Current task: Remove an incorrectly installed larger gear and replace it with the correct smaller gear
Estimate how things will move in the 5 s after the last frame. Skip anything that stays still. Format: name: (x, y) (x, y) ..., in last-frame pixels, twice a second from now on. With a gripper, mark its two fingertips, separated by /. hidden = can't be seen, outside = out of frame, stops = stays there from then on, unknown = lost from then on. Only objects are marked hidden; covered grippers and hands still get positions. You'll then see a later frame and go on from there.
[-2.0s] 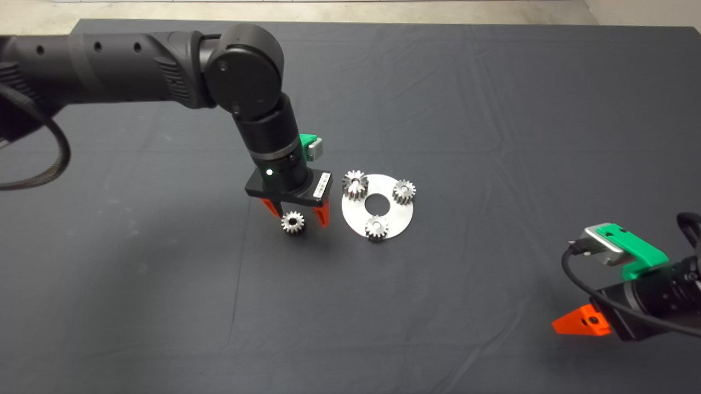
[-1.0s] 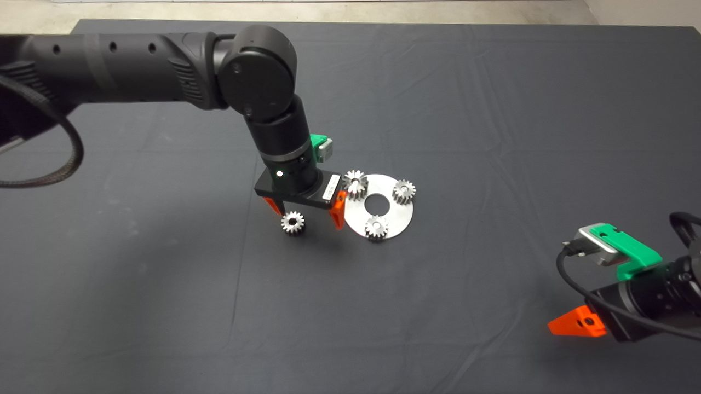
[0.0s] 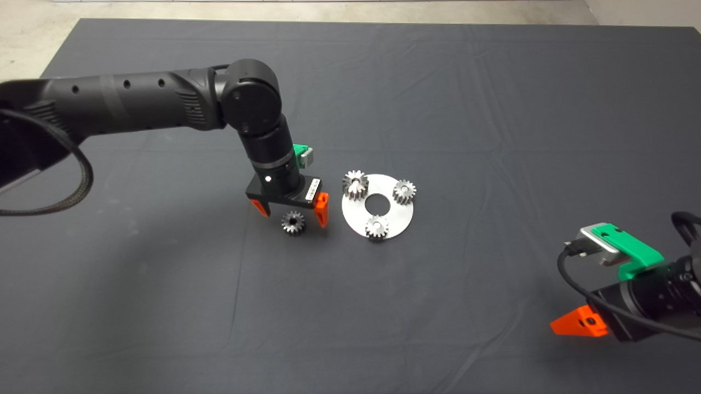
robot's left gripper: (275, 216)/(322, 222) (275, 211)/(321, 216) (283, 214)/(329, 219) (330, 156)/(379, 164) (327, 154)/(377, 163) (330, 167)/(377, 173) (334, 167)/(381, 173) (338, 187)/(384, 191) (336, 183)/(380, 187) stops

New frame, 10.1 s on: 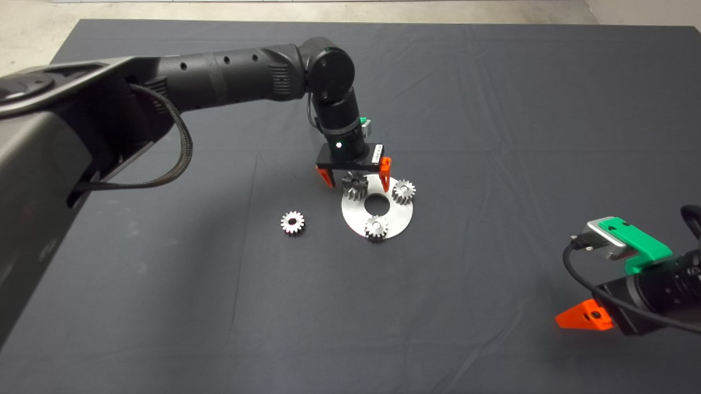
robot's right gripper: (566, 323)/(623, 306) (566, 323)/(622, 306) (566, 318)/(623, 301) (566, 318)/(623, 301) (566, 318)/(622, 301) (567, 311)/(624, 294) (567, 311)/(624, 294) (567, 311)/(624, 294) (567, 307)/(625, 290) stops

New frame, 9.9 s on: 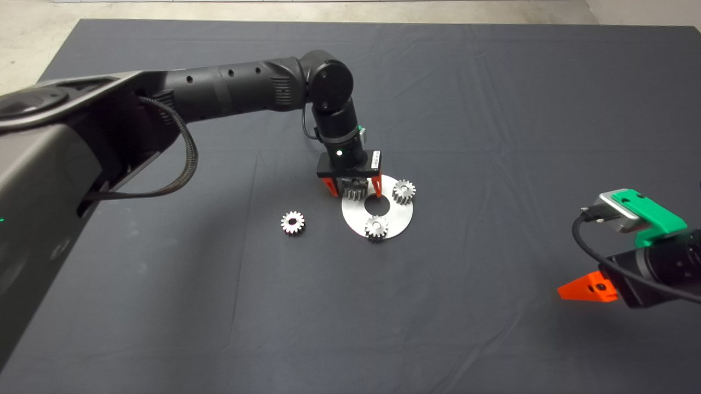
larger metal gear: (355, 185) (355, 185) (355, 185) (355, 185) (355, 185) (355, 185) (354, 185) (349, 180) (342, 159) (295, 160) (266, 186)
robot's left gripper: (344, 196)/(377, 194) (345, 192)/(377, 190) (347, 192)/(376, 190) (347, 189)/(374, 188) (348, 190)/(371, 189) (349, 190)/(370, 189) (350, 190)/(369, 189) (343, 181)/(363, 181) (342, 164)/(363, 164) (283, 160)/(304, 159) (258, 197)/(278, 197)

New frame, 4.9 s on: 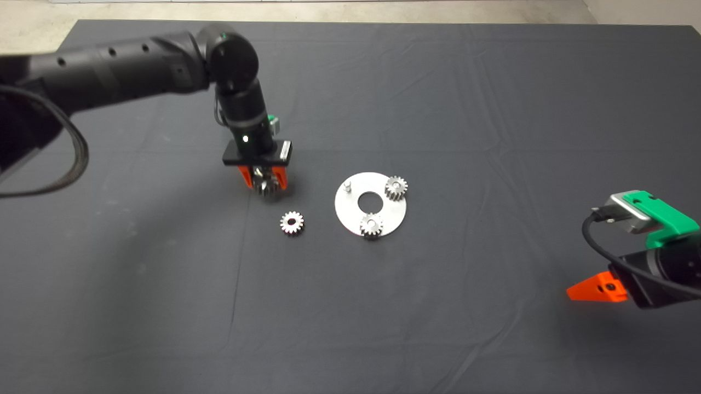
larger metal gear: (265, 184) (270, 193) (283, 192) (291, 192) stops
robot's left gripper: (259, 182)/(279, 182) (263, 197)/(283, 197) (280, 194)/(304, 195) (278, 187)/(307, 188) (279, 169)/(311, 171) (284, 191)/(318, 194) (262, 206)/(297, 207) (273, 200)/(308, 199) (272, 195)/(306, 194) (272, 199)/(305, 198) (276, 215)/(309, 214)
robot's right gripper: (576, 294)/(637, 281) (575, 296)/(634, 282) (574, 298)/(634, 284) (573, 304)/(632, 290) (571, 311)/(630, 297) stops

